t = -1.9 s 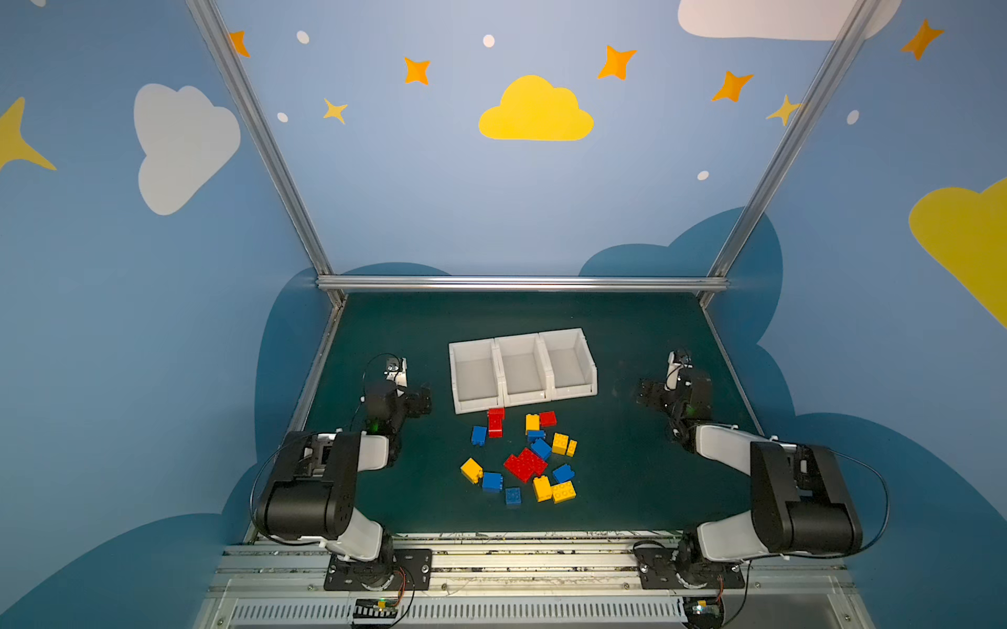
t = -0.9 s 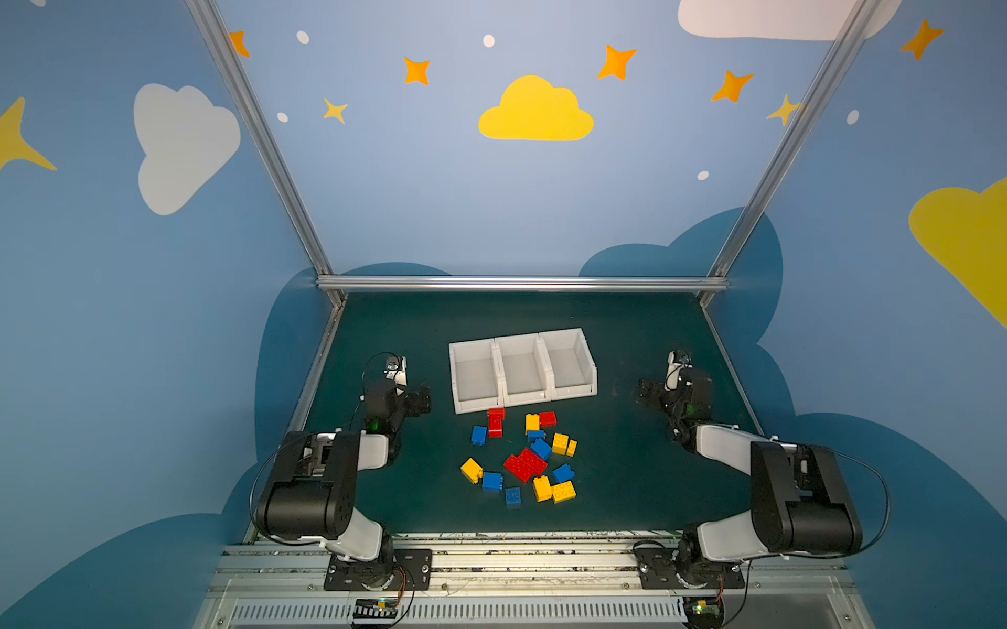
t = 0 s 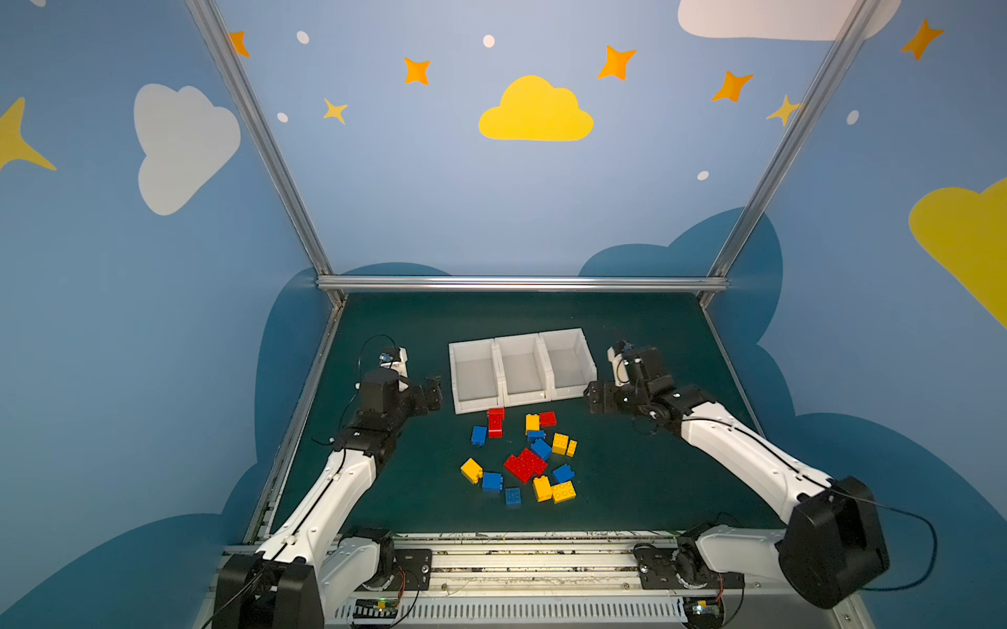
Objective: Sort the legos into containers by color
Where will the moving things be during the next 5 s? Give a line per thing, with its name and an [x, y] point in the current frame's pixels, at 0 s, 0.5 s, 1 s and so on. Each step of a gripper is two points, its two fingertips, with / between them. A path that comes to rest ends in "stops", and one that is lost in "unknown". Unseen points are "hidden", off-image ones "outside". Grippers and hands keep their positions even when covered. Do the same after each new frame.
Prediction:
yellow lego brick: [560, 443] [560, 443] [560, 443] [560, 443] [562, 429] [567, 394] [565, 377] stops
left gripper: [437, 381]/[437, 407] [444, 399]/[445, 426] [442, 403]/[444, 429] [449, 397]/[449, 424] [460, 401]/[458, 428] [469, 404]/[465, 432] [480, 409]/[472, 437] [481, 412]/[474, 440] [486, 415]/[480, 442] [485, 417]/[478, 443] [493, 416]/[488, 441]
right gripper: [588, 385]/[592, 412] [548, 417]/[555, 442] [551, 426]/[568, 442] [551, 433]/[569, 441] [554, 420]/[570, 425] [559, 382]/[576, 388] [559, 357]/[578, 365] [566, 354]/[581, 368] [568, 382]/[579, 402] [573, 387]/[582, 409] [571, 388]/[581, 410]

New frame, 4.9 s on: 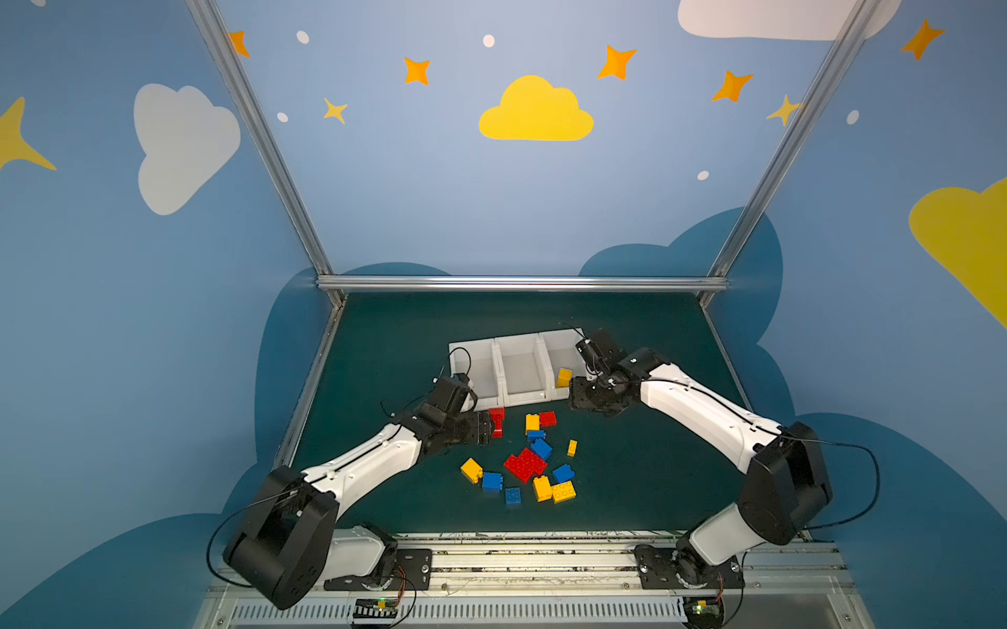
red lego brick: [496, 429] [496, 429] [496, 429] hidden hidden hidden hidden hidden hidden hidden [518, 384]
left gripper: [489, 417]/[485, 442] [502, 414]/[497, 439] [507, 416]/[500, 436] [509, 419]/[502, 437] [508, 422]/[503, 439] [509, 422]/[504, 438] [517, 404]/[512, 420] [532, 370]/[527, 387] [526, 371]/[520, 394] [509, 396]/[502, 418] [493, 420]/[485, 442]
right gripper: [571, 388]/[581, 410] [571, 388]/[581, 410] [572, 391]/[582, 413] [575, 393]/[584, 415] [581, 394]/[588, 416] [588, 391]/[594, 413] [595, 388]/[601, 410] [599, 388]/[606, 410] [599, 390]/[606, 412] [594, 392]/[600, 414] [588, 394]/[594, 416]

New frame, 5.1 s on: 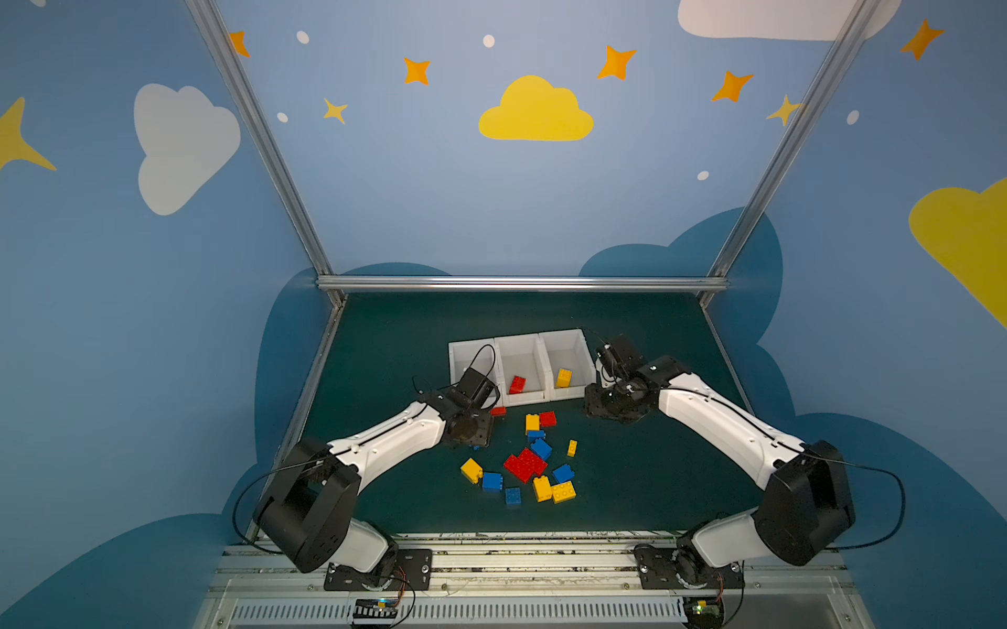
blue lego brick: [477, 439] hidden hidden hidden hidden [486, 388] stops
left gripper: [493, 421]/[483, 443] [491, 431]/[481, 450] [491, 432]/[485, 448] [499, 404]/[494, 420] [489, 374]/[486, 390] [486, 374]/[482, 396] [477, 382]/[474, 406] [461, 409]/[458, 434] stops
right gripper: [587, 395]/[593, 417] [584, 396]/[592, 418] [584, 396]/[592, 418] [584, 396]/[592, 418] [587, 396]/[593, 418] [577, 397]/[585, 418] [560, 398]/[571, 418] [523, 404]/[538, 421] [521, 415]/[540, 425] stops

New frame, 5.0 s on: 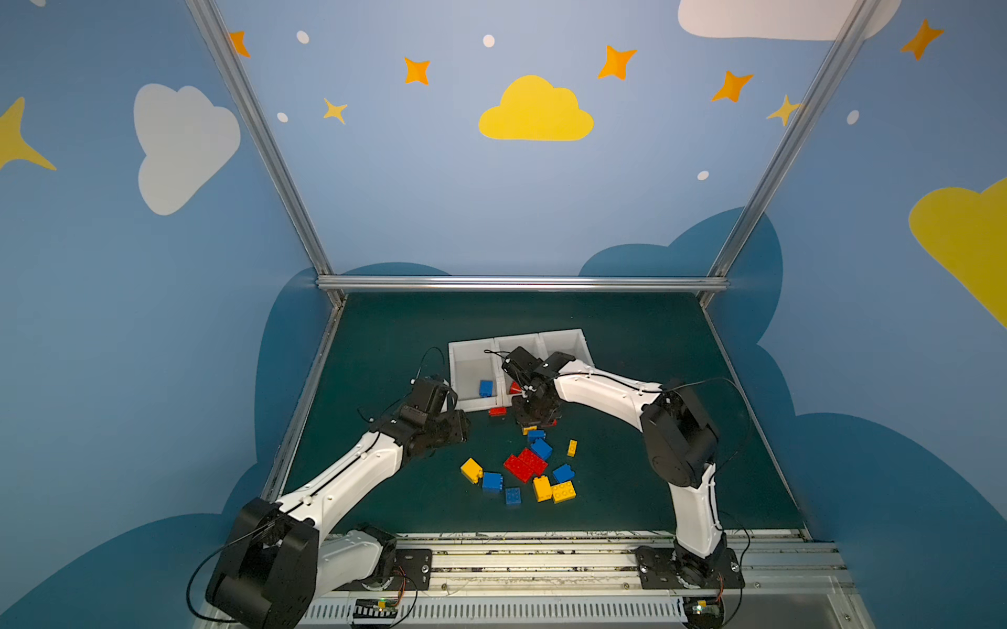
yellow lego brick: [530, 425] hidden [576, 365] [572, 369] stops
left gripper: [466, 415]/[463, 440] [467, 415]/[464, 440] [469, 415]/[466, 440] [472, 415]/[469, 440] [483, 411]/[479, 435] [503, 403]/[498, 425] [511, 404]/[505, 422] [514, 407]/[508, 423] [526, 395]/[520, 410] [541, 376]/[534, 391] [544, 365]/[538, 384]
right gripper: [522, 421]/[538, 423] [556, 374]/[572, 377] [566, 360]/[584, 363] [568, 356]/[585, 366] [575, 361]/[589, 376] [586, 375]/[597, 393] [592, 379]/[601, 398] [594, 381]/[604, 400] [598, 381]/[607, 402] [602, 383]/[612, 404] [604, 385]/[614, 407]

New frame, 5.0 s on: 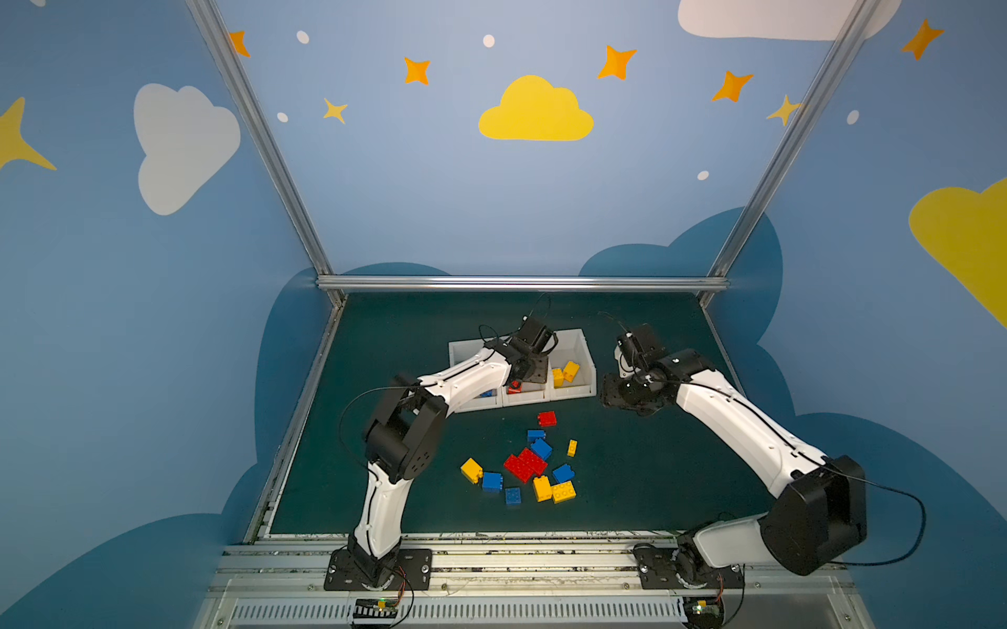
blue lego brick: [537, 436] [537, 436] [537, 436] [537, 436] [534, 433] [530, 431] hidden [466, 393] stops
left gripper: [544, 365]/[538, 384] [531, 363]/[524, 385] [485, 379]/[478, 403] [466, 406]/[461, 431] [460, 416]/[455, 442] [457, 420]/[452, 445] [451, 427]/[448, 451] [450, 432]/[448, 455] [451, 438]/[449, 462] [454, 449]/[448, 474] [466, 460]/[446, 487]
right gripper: [604, 385]/[614, 407] [582, 396]/[593, 418] [540, 415]/[554, 434] [525, 420]/[544, 432] [521, 424]/[540, 429] [516, 419]/[533, 420] [481, 381]/[495, 387] [465, 367]/[481, 381] [477, 367]/[494, 384] [509, 378]/[524, 397] [543, 394]/[557, 414]

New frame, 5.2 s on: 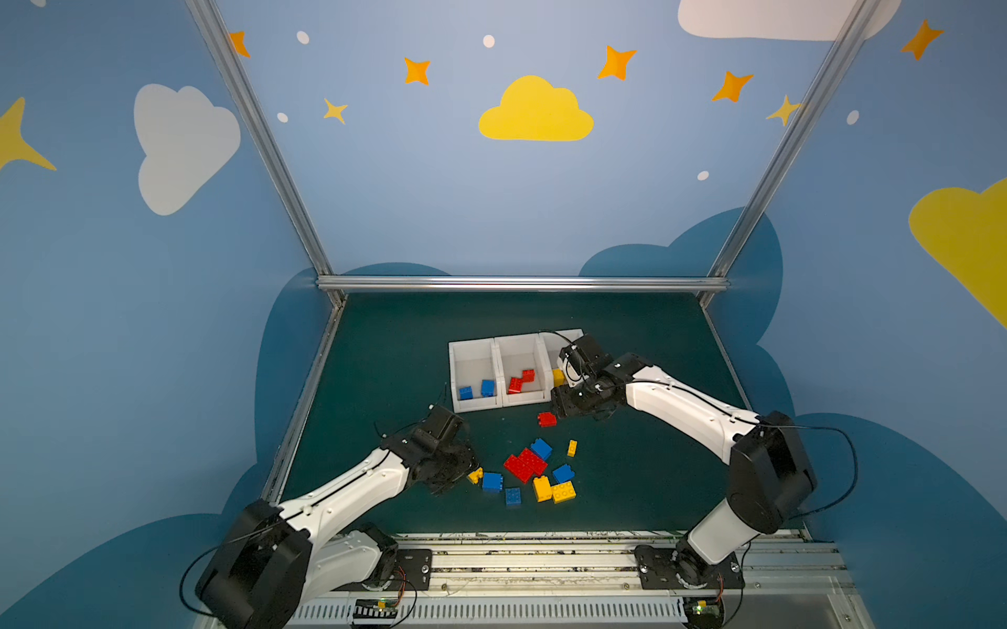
yellow lego brick: [472, 470] [477, 469] [478, 468] [490, 444] [529, 390] [572, 357] [577, 377] [577, 377] hidden [577, 377] [577, 377]
left gripper: [474, 462]/[447, 491] [486, 456]/[463, 478] [486, 457]/[467, 475] [498, 435]/[481, 451] [537, 382]/[520, 396] [579, 343]/[564, 356] [583, 343]/[565, 359] [555, 345]/[540, 362] [498, 361]/[483, 379] [468, 392]/[454, 411] [458, 398]/[445, 418]
right gripper: [552, 398]/[565, 417] [555, 399]/[568, 418] [559, 399]/[570, 418] [572, 398]/[582, 418] [601, 403]/[607, 425] [623, 419]/[627, 442] [619, 423]/[624, 448] [586, 423]/[594, 448] [538, 425]/[553, 444] [532, 438]/[551, 453] [533, 442]/[551, 451]

